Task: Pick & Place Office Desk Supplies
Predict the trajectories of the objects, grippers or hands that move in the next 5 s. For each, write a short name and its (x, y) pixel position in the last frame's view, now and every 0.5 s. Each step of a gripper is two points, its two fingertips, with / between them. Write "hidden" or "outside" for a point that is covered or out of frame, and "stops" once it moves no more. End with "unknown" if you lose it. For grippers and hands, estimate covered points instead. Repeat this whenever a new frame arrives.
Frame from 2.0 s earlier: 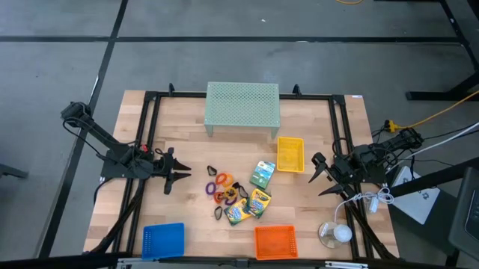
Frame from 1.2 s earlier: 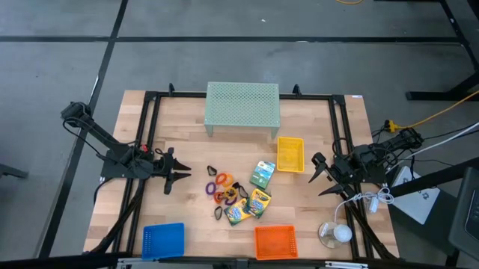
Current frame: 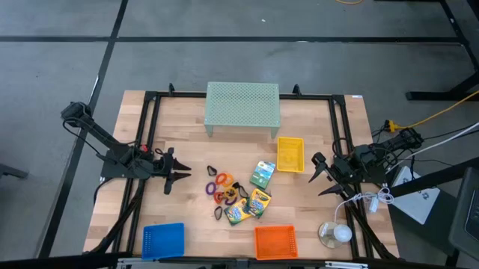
robot's left gripper: (191, 170)/(191, 175) (191, 170)/(191, 175) (191, 170)/(191, 175) (191, 170)/(191, 175) (191, 170)/(191, 175) (191, 170)/(191, 175) (191, 170)/(191, 175) (191, 170)/(191, 175) (192, 164)/(192, 169) (185, 140)/(187, 144) (190, 151)/(191, 155)
robot's right gripper: (318, 195)/(308, 183) (318, 195)/(308, 183) (318, 195)/(308, 183) (318, 195)/(308, 183) (318, 195)/(308, 183) (318, 195)/(308, 183) (318, 195)/(308, 183) (316, 193)/(310, 180) (317, 193)/(309, 179) (309, 171)/(304, 158) (310, 161)/(307, 148)

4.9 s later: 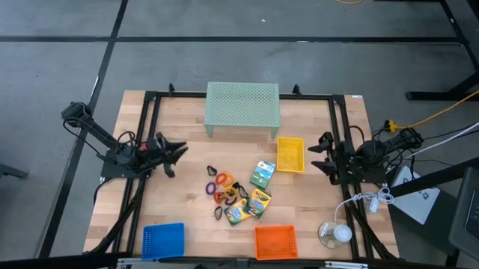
purple ring: (211, 188) (211, 188) (211, 188) (211, 188) (210, 190) (206, 195) (202, 200) (200, 203) hidden (174, 235) (175, 236)
robot's left gripper: (188, 147)/(190, 151) (196, 162)/(196, 167) (212, 169)/(212, 177) (211, 187)/(211, 196) (212, 184)/(212, 192) (212, 186)/(212, 191) (210, 198)/(210, 199) (189, 218)/(189, 218) (173, 234)/(173, 234) (172, 240)/(172, 242) (179, 233)/(177, 241)
robot's right gripper: (311, 162)/(308, 149) (309, 156)/(307, 143) (299, 153)/(300, 141) stops

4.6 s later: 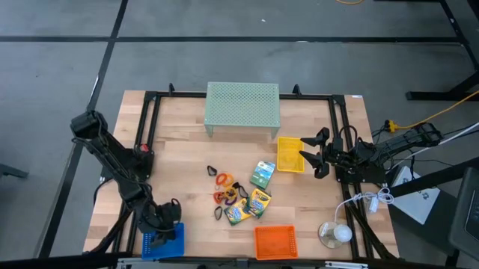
red ring: (221, 179) (221, 179) (221, 179) (221, 179) (221, 179) (222, 179) (218, 183) (202, 193) (184, 213) (169, 233) (169, 237)
robot's left gripper: (173, 239)/(172, 242) (183, 230)/(179, 237) (212, 183)/(212, 192) (219, 170)/(219, 178) (224, 165)/(224, 173) (228, 173)/(228, 180) (229, 176)/(228, 176) (213, 187)/(213, 187) (189, 217)/(189, 217) (171, 235)/(171, 235) (169, 233)/(168, 238)

